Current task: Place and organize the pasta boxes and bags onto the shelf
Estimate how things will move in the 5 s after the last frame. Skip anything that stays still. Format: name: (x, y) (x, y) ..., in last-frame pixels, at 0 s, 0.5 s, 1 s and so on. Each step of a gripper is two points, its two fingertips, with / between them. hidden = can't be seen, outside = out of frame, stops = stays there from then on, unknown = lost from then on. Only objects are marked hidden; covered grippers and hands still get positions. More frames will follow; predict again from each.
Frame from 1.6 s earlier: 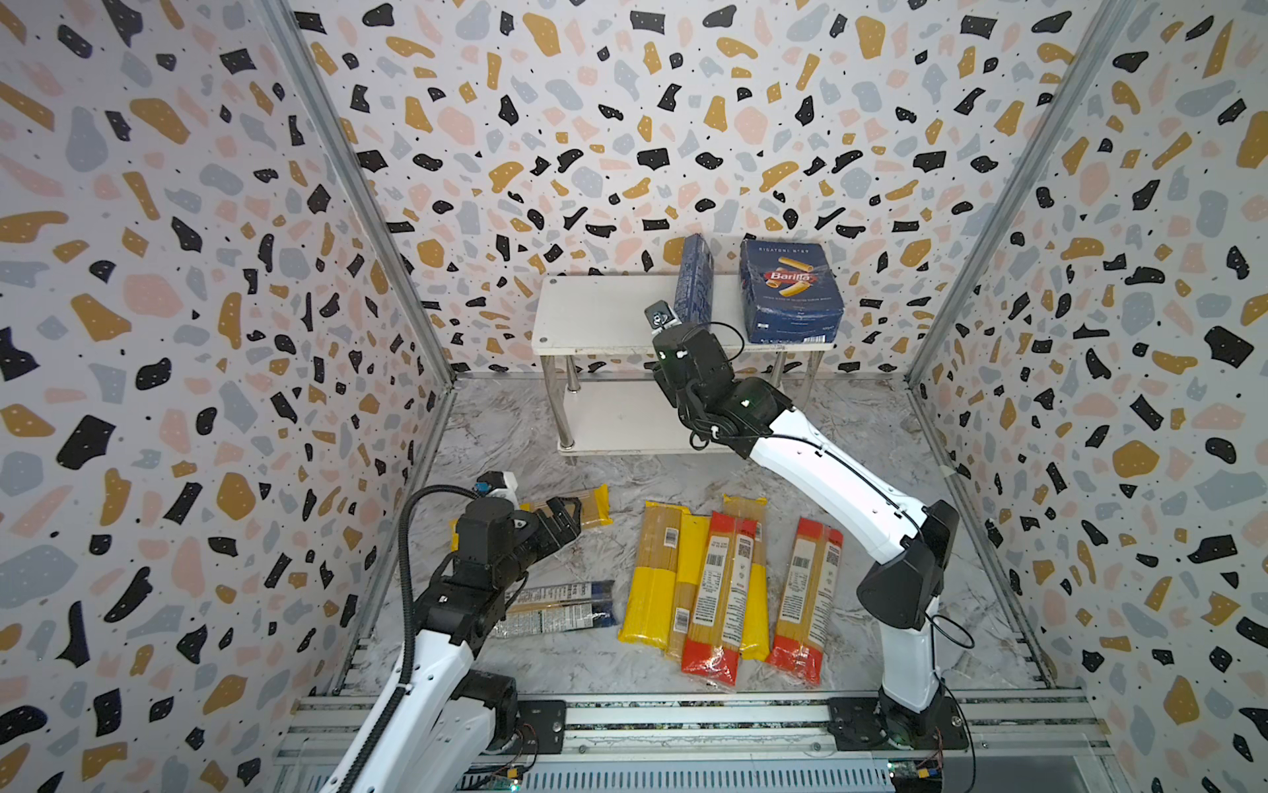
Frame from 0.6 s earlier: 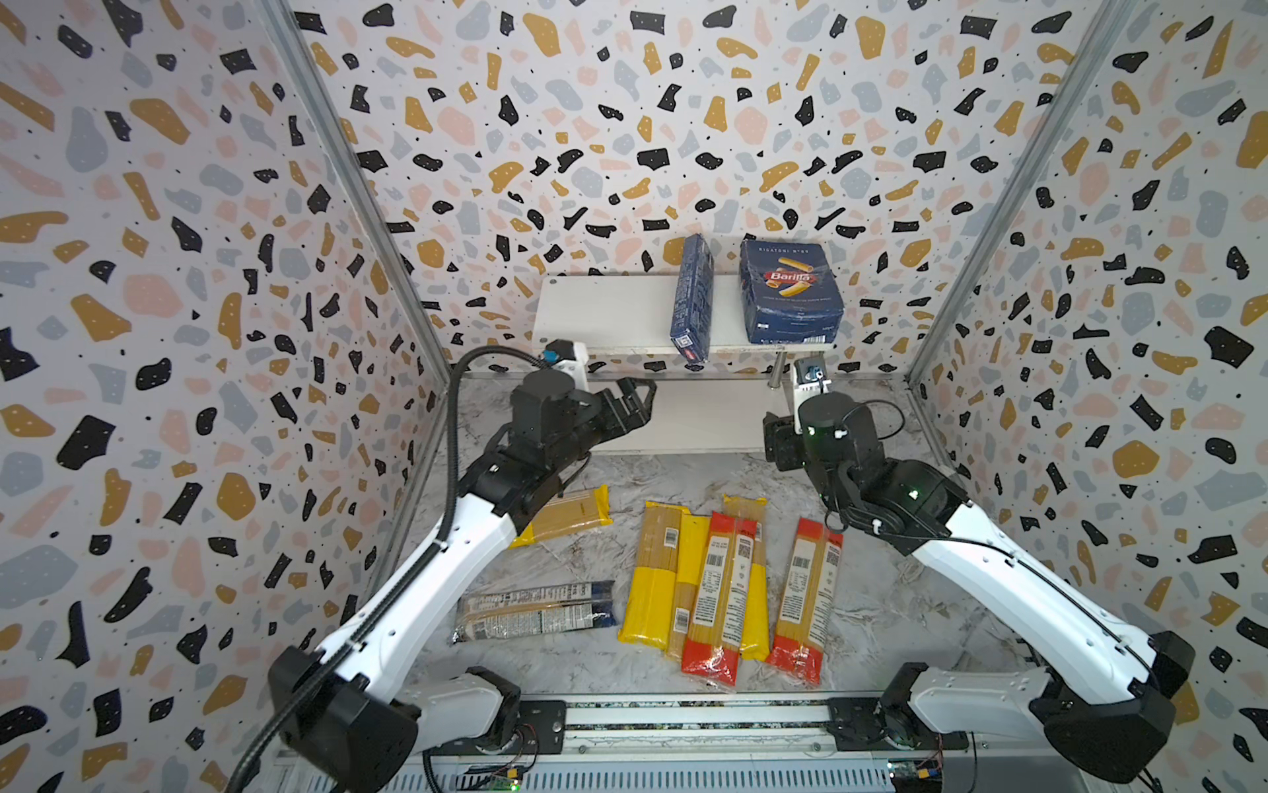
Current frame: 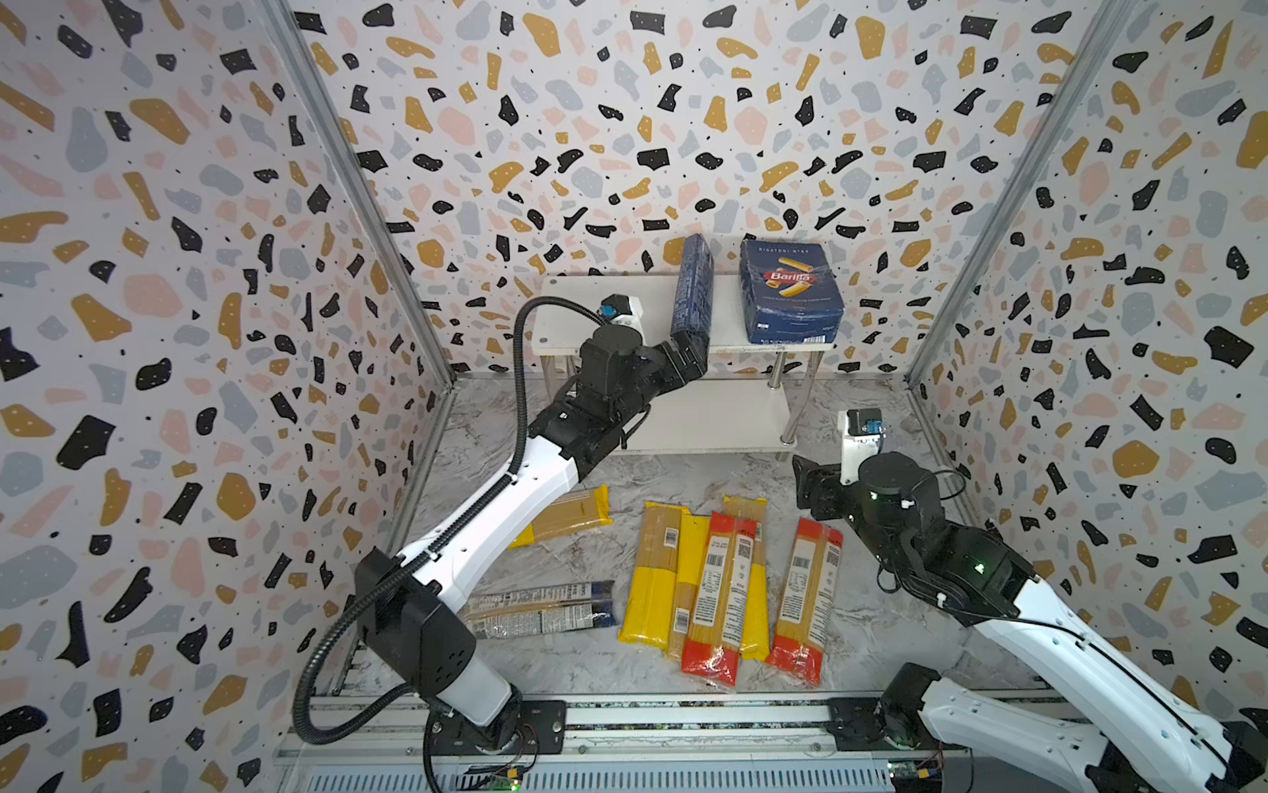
robot's left gripper: (663, 355)/(709, 337) (678, 336)/(726, 317) (682, 338)/(730, 320) (697, 336)/(722, 326) (712, 339)/(724, 327) (715, 365)/(739, 341) (678, 383)/(712, 360) (554, 458)/(610, 446) (518, 532)/(566, 512) (520, 537)/(565, 511) (545, 576)/(591, 556)
robot's right gripper: (795, 458)/(843, 453) (799, 466)/(847, 461) (806, 468)/(855, 462) (805, 470)/(853, 463) (807, 471)/(856, 464) (807, 470)/(856, 463) (798, 469)/(857, 461) (758, 485)/(814, 472) (731, 502)/(784, 485) (724, 508)/(776, 489) (709, 531)/(756, 508)

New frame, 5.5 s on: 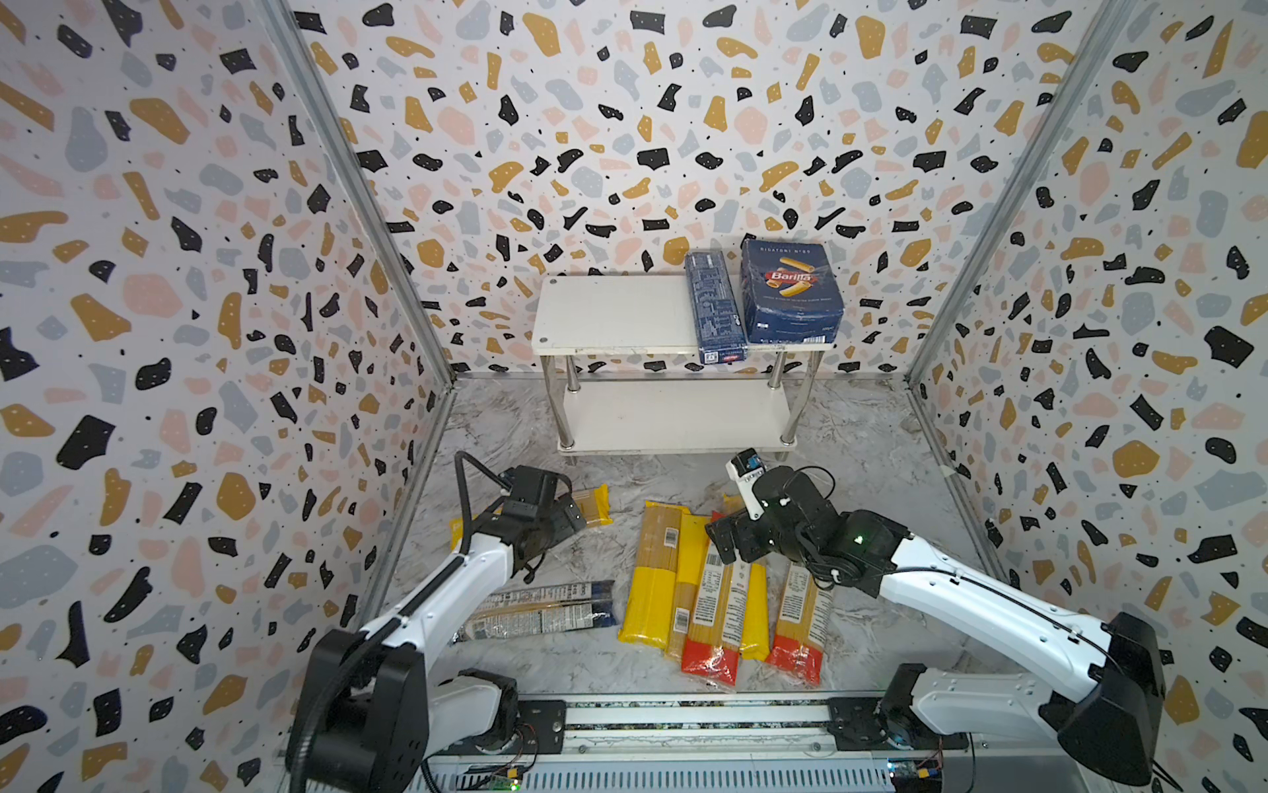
red spaghetti bag: (721, 597) (721, 597) (721, 597) (721, 597) (722, 597) (726, 596) (724, 590) (698, 575) (672, 561) (651, 535) (647, 463)
robot's left gripper: (527, 543)/(571, 515) (518, 516)/(559, 486) (615, 527)/(666, 525) (682, 576)/(734, 595) (696, 594)/(747, 616) (709, 602)/(746, 618) (720, 606)/(729, 610) (693, 597)/(703, 601) (664, 574)/(673, 576) (645, 552)/(654, 554) (640, 493)/(648, 493)
robot's right gripper: (709, 527)/(756, 505) (727, 508)/(775, 492) (752, 496)/(801, 485) (811, 476)/(865, 480) (817, 482)/(871, 487) (819, 484)/(874, 489) (816, 487)/(869, 492) (806, 487)/(858, 491) (792, 489)/(842, 492) (785, 490)/(835, 491) (786, 480)/(836, 481)

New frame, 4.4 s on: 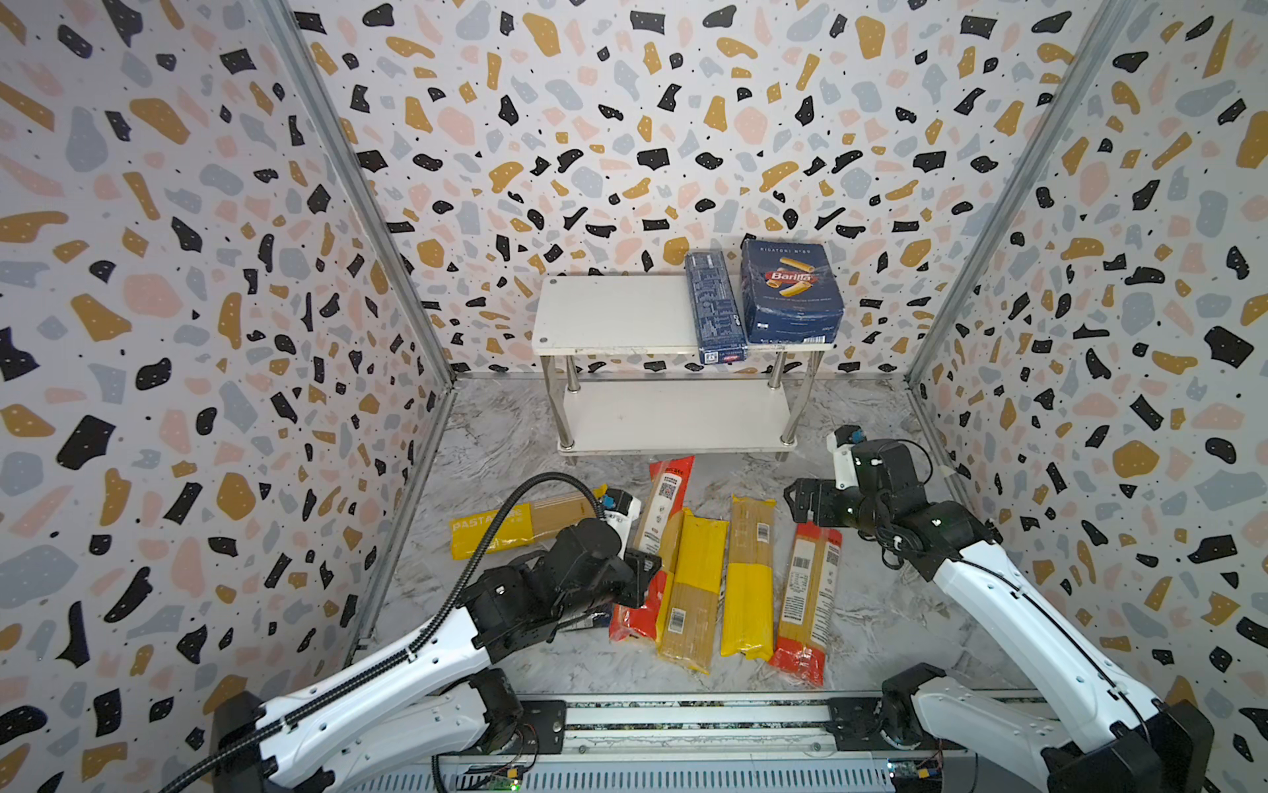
red spaghetti bag: (652, 549) (648, 477) (644, 405) (652, 313) (659, 287) (663, 292) (669, 304) (674, 313) stops
robot's left gripper: (649, 558)/(658, 560) (639, 510)/(648, 510) (642, 433)/(650, 432) (656, 326)/(663, 323) (669, 292)/(674, 287) (670, 302)/(675, 296) (666, 305)/(678, 292) (656, 273)/(670, 258) (602, 411)/(632, 397) (620, 551)/(659, 547) (639, 603)/(679, 601)
robot's right gripper: (786, 493)/(835, 494) (786, 480)/(837, 481) (786, 478)/(836, 478) (786, 476)/(837, 475) (790, 475)/(841, 474) (793, 471)/(845, 471) (792, 470)/(843, 470) (794, 469)/(845, 469) (798, 481)/(849, 481) (790, 499)/(841, 499) (765, 548)/(813, 543)

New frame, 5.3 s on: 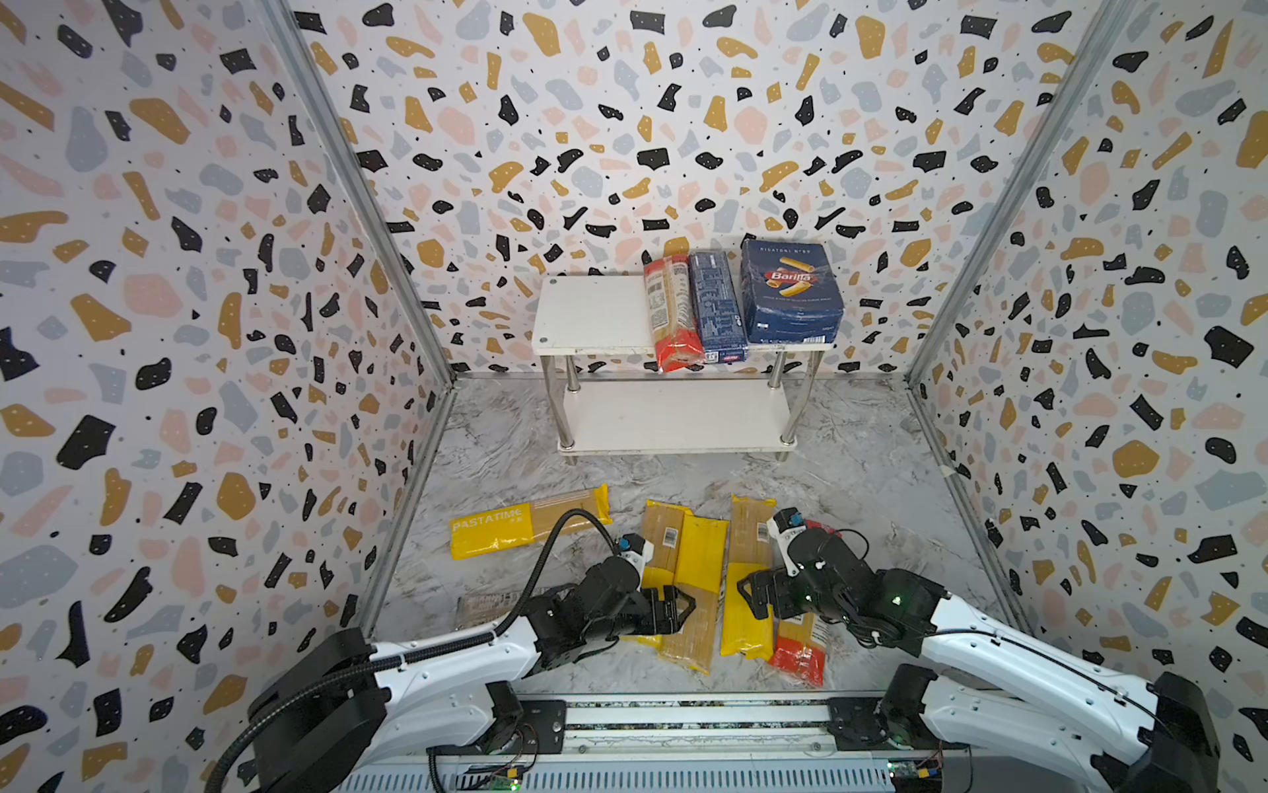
yellow spaghetti bag: (695, 591) (700, 591) (710, 585) (731, 575) (735, 573) (731, 573) (721, 573) (708, 572) (694, 571) (693, 572) (673, 546)
yellow spaghetti bag: (749, 577) (749, 577) (755, 574) (775, 568) stops
robot's left gripper: (656, 606)/(694, 605) (669, 612)/(705, 612) (693, 607)/(727, 609) (719, 597)/(747, 599) (717, 600)/(744, 602) (716, 601)/(743, 604) (712, 604)/(738, 607) (702, 608)/(730, 611) (702, 608)/(729, 610) (707, 612)/(716, 611) (675, 607)/(687, 609)
robot's right gripper: (740, 584)/(787, 573) (740, 592)/(784, 583) (755, 582)/(800, 579) (760, 587)/(794, 586) (742, 575)/(763, 575) (729, 580)/(752, 580) (717, 576)/(728, 578) (710, 576)/(716, 579) (687, 572)/(692, 575) (679, 562)/(693, 568) (733, 522)/(756, 528)

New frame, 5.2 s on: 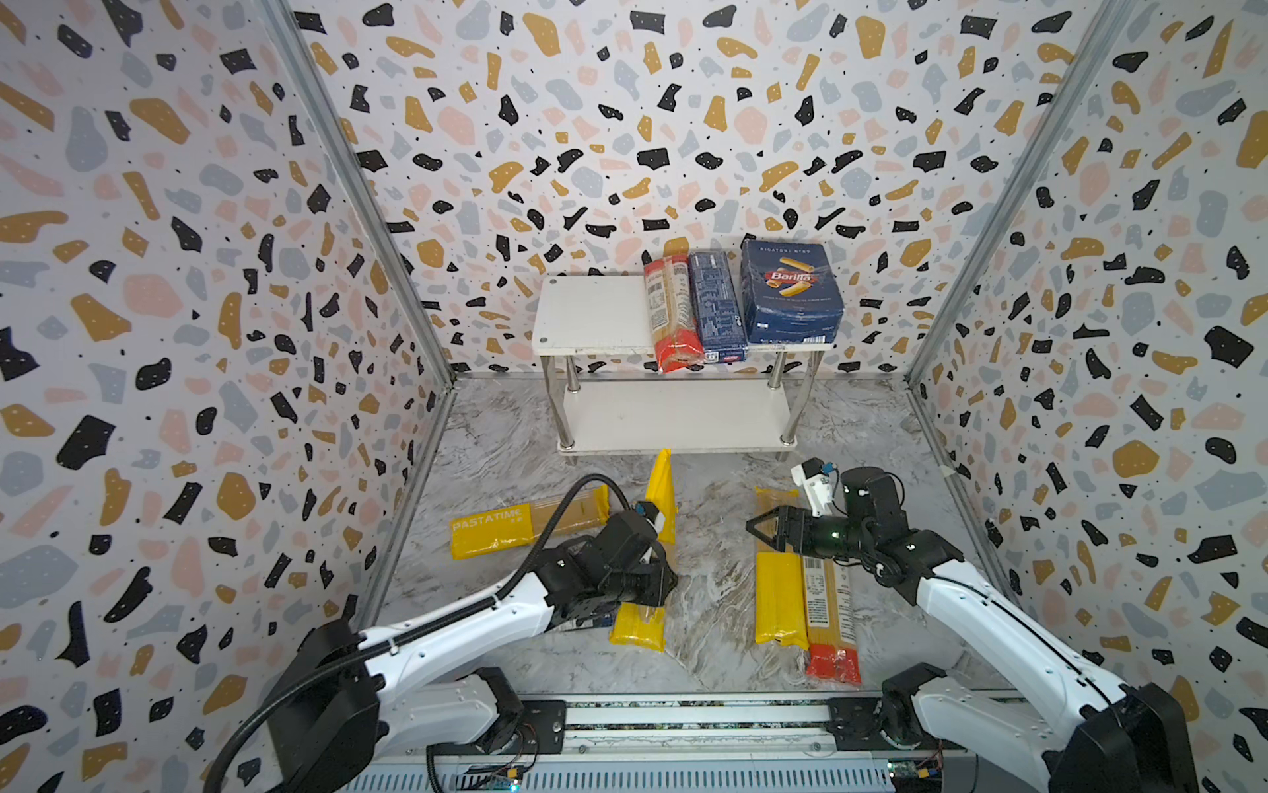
yellow spaghetti bag: (660, 527) (622, 418) (605, 344) (599, 280) (607, 285) (611, 297) (609, 311) (604, 317) (604, 317) (611, 315) (616, 315)
robot's left gripper: (662, 577)/(675, 578) (632, 467)/(647, 468) (621, 354)/(635, 352) (624, 309)/(635, 303) (637, 330)/(647, 323) (627, 325)/(647, 312) (599, 317)/(621, 306) (574, 311)/(598, 300) (580, 311)/(603, 301) (600, 305)/(622, 295) (604, 301)/(629, 290)

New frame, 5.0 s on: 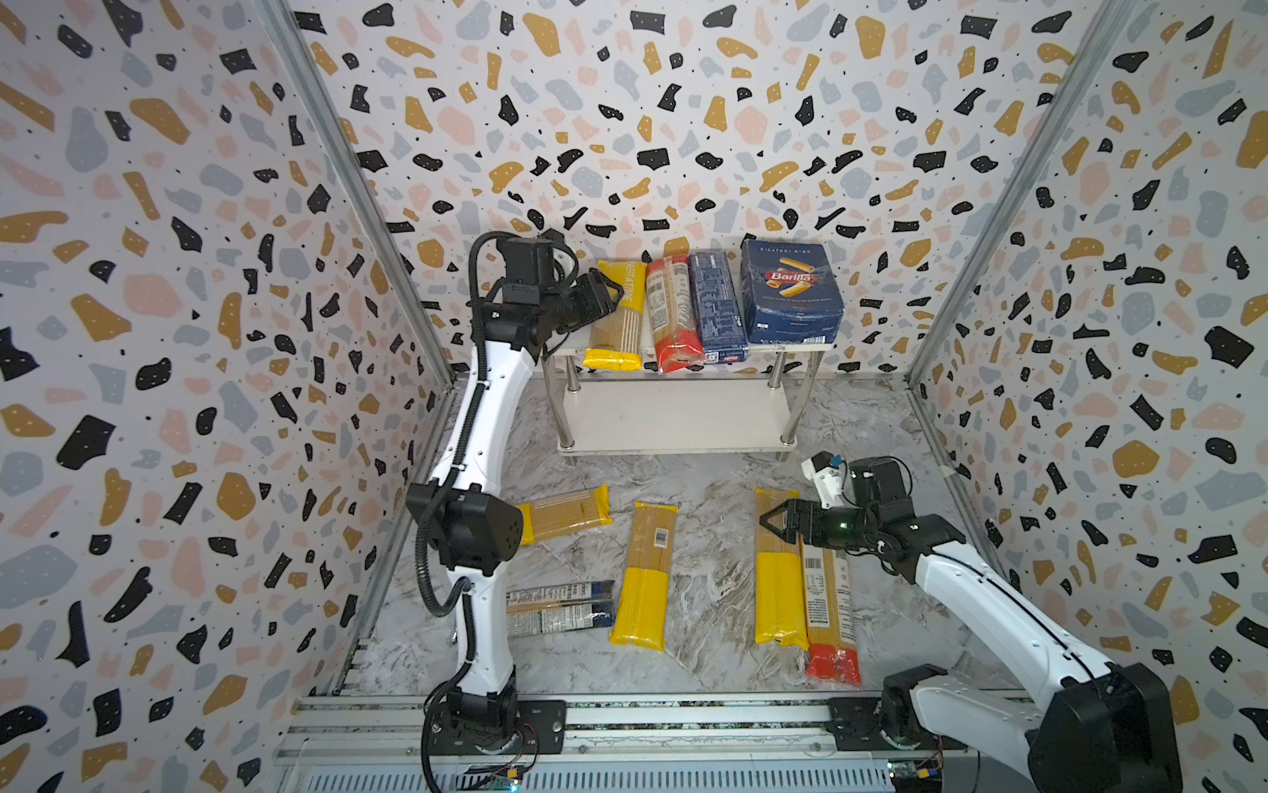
yellow spaghetti bag: (779, 567) (779, 567) (779, 567) (779, 567) (778, 567) (775, 566) (768, 560) (756, 559) (758, 560) (759, 537) (751, 523)
robot's left gripper: (604, 301)/(629, 290) (545, 321)/(596, 307) (534, 466)/(583, 453) (548, 522)/(594, 510) (564, 531)/(612, 524) (571, 530)/(618, 524) (573, 532)/(620, 528) (568, 530)/(616, 526) (577, 518)/(624, 512) (597, 481)/(644, 476) (590, 479)/(639, 476)
robot's right gripper: (761, 520)/(793, 526) (770, 522)/(808, 526) (760, 539)/(804, 539) (768, 578)/(816, 581) (756, 595)/(805, 596) (750, 594)/(801, 594) (746, 585)/(779, 585) (749, 591)/(765, 591) (750, 589)/(762, 591) (751, 548)/(762, 551) (743, 545)/(752, 549)

